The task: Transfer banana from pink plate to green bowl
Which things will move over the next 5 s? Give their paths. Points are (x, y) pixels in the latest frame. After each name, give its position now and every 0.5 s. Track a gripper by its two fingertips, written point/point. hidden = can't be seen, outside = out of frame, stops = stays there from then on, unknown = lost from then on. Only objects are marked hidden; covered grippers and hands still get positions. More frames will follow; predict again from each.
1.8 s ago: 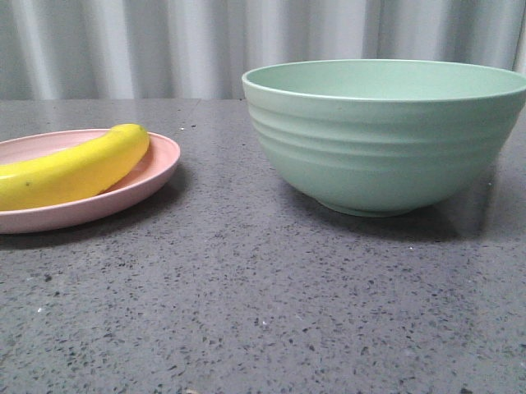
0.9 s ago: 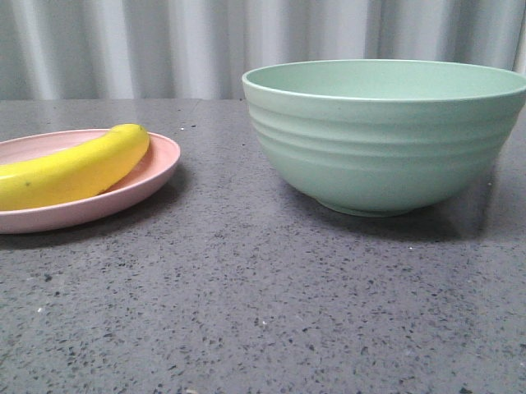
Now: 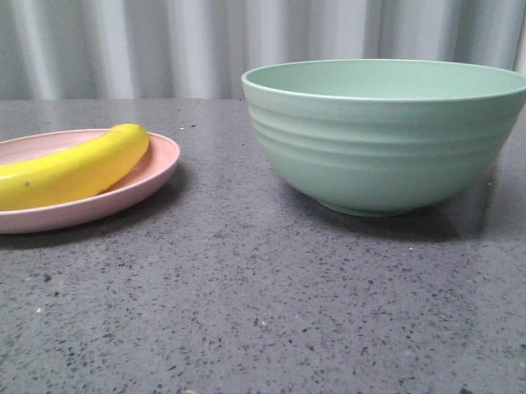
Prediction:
yellow banana: (69, 170) (69, 170) (69, 170) (69, 170) (69, 170) (69, 170) (69, 170) (68, 169) (53, 164) (87, 66) (139, 22)
black gripper: outside outside outside outside outside outside (18, 121)/(28, 97) (48, 173)/(41, 144) (64, 195)/(46, 167) (133, 91)/(116, 69) (217, 37)/(195, 19)

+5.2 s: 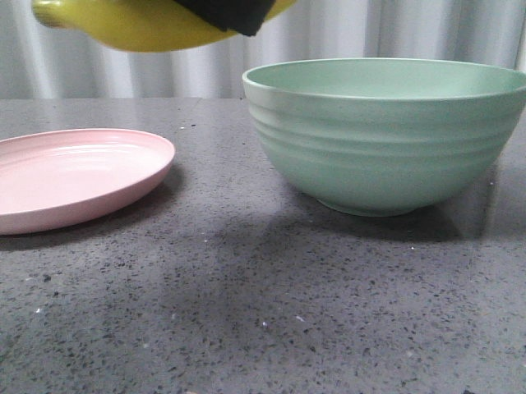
yellow banana: (164, 18) (159, 21) (227, 34) (291, 48) (339, 66) (387, 85) (395, 93) stops

